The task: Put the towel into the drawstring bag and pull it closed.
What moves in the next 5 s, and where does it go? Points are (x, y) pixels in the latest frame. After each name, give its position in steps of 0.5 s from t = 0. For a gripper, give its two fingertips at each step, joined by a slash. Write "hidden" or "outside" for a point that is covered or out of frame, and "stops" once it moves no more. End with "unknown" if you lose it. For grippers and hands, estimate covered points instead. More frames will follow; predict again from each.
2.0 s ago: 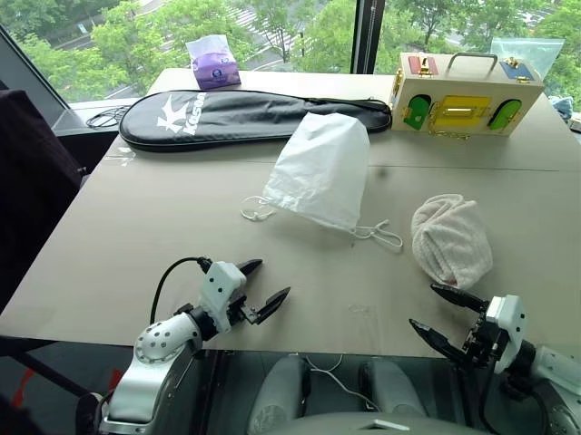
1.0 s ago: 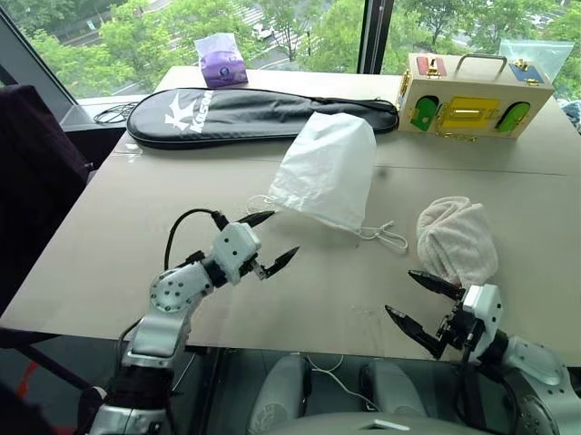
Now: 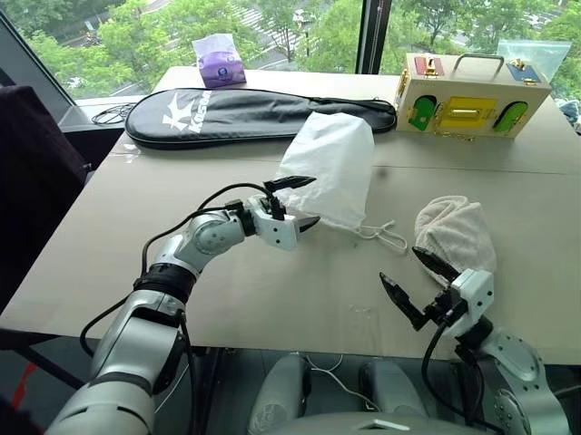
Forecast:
white drawstring bag: (324, 170) (324, 170) (324, 170) (324, 170) (325, 170) (322, 166) (267, 127) (254, 126) (255, 137) (281, 147) (301, 152)
rolled beige towel: (453, 240) (453, 240) (453, 240) (453, 240) (453, 240) (453, 240) (453, 240) (447, 240) (432, 238) (403, 235) (320, 242)
left gripper: (316, 179)/(320, 217) (315, 185)/(318, 207) (315, 203)/(316, 208) (307, 193)/(313, 217) (307, 192)/(308, 208) (303, 179)/(300, 188) (225, 111)/(229, 114) (218, 99)/(223, 102) (237, 103)/(241, 107) (260, 111)/(264, 115) (292, 116)/(297, 120)
right gripper: (379, 273)/(412, 247) (385, 263)/(420, 240) (382, 263)/(418, 240) (380, 264)/(416, 240) (380, 264)/(416, 241) (387, 259)/(423, 235) (461, 217)/(504, 204) (453, 228)/(475, 227) (435, 235)/(443, 234) (406, 232)/(408, 231) (324, 235)/(327, 233)

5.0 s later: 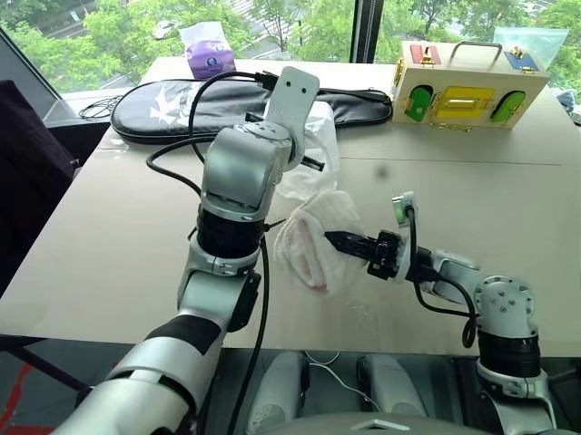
white drawstring bag: (301, 152) (313, 145) (292, 140) (307, 111) (294, 135) (294, 155) (310, 157) (309, 151) (311, 153) (315, 150) (319, 147)
rolled beige towel: (320, 242) (303, 220) (317, 176) (338, 150) (325, 140) (325, 163) (336, 172) (329, 163) (331, 167) (337, 166) (343, 166)
left gripper: (292, 116)/(297, 120) (300, 130)/(305, 135) (310, 160)/(313, 164) (334, 169)/(338, 174) (339, 168)/(341, 172) (329, 170)/(329, 174) (322, 162)/(321, 165) (310, 148)/(310, 150) (313, 150)/(312, 153) (315, 151)/(321, 160) (317, 153)/(329, 166)
right gripper: (324, 235)/(327, 233) (308, 212)/(310, 211) (321, 169)/(325, 165) (341, 156)/(345, 152) (319, 147)/(322, 143) (320, 163)/(324, 159) (323, 155)/(328, 151) (360, 169)/(385, 167) (338, 176)/(350, 173) (359, 148)/(369, 145) (381, 119)/(387, 117)

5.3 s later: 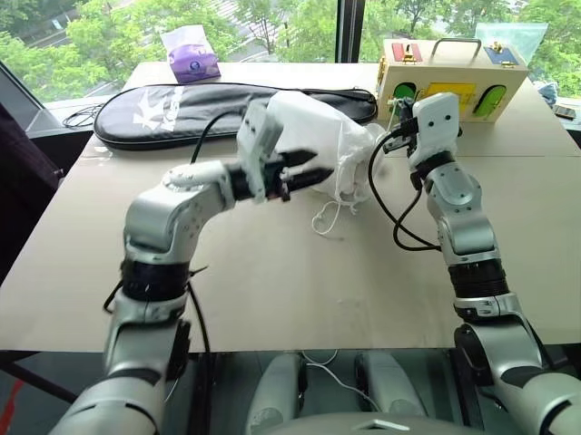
white drawstring bag: (321, 145) (321, 145) (320, 146) (311, 136) (308, 130) (315, 143) (325, 164) (322, 180) (324, 185) stops
left gripper: (318, 153)/(334, 170) (320, 199)/(335, 213) (325, 205)/(336, 213) (243, 150)/(247, 154) (163, 120)/(167, 122) (140, 134)/(144, 137) (167, 160)/(177, 162) (217, 215)/(232, 225) (203, 200)/(220, 208) (201, 157)/(214, 158) (202, 147)/(211, 147)
right gripper: (394, 102)/(399, 101) (396, 105)/(401, 103) (393, 107)/(398, 105) (409, 111)/(413, 109) (462, 116)/(467, 115) (500, 130)/(504, 129) (476, 161)/(485, 158) (435, 229)/(454, 214) (450, 243)/(473, 226) (444, 235)/(468, 219) (442, 233)/(466, 217)

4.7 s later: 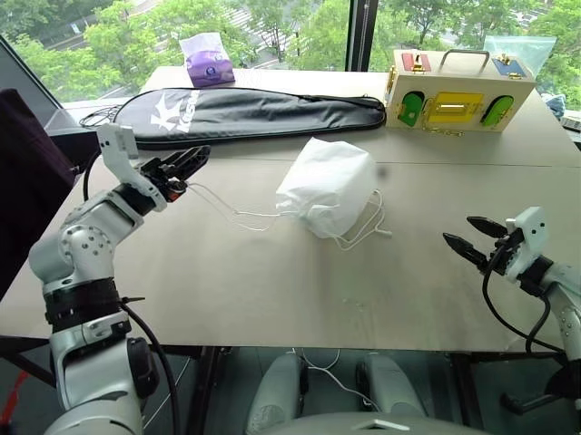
left gripper: (202, 148)/(211, 147) (202, 147)/(211, 147) (218, 136)/(228, 136) (249, 105)/(260, 105) (261, 90)/(271, 90) (263, 93)/(273, 94) (265, 96)/(275, 97) (266, 99)/(276, 100) (266, 101)/(276, 102) (265, 109)/(275, 110) (259, 107)/(269, 108)
right gripper: (442, 234)/(467, 218) (441, 233)/(466, 217) (383, 221)/(405, 198) (283, 207)/(300, 175) (249, 210)/(269, 180) (228, 200)/(253, 172) (217, 190)/(242, 167) (213, 172)/(229, 158) (210, 154)/(216, 150) (234, 147)/(239, 143) (262, 164)/(266, 160)

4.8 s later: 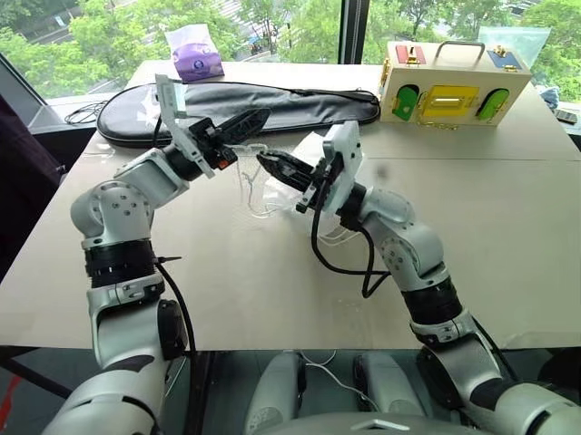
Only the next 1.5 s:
white drawstring bag: (315, 181) (321, 182) (326, 181) (331, 180)
left gripper: (261, 109)/(271, 110) (258, 105)/(268, 106) (224, 134)/(240, 135) (189, 163)/(213, 165)
right gripper: (257, 156)/(261, 152) (271, 176)/(274, 172) (290, 197)/(299, 186) (310, 219)/(323, 199)

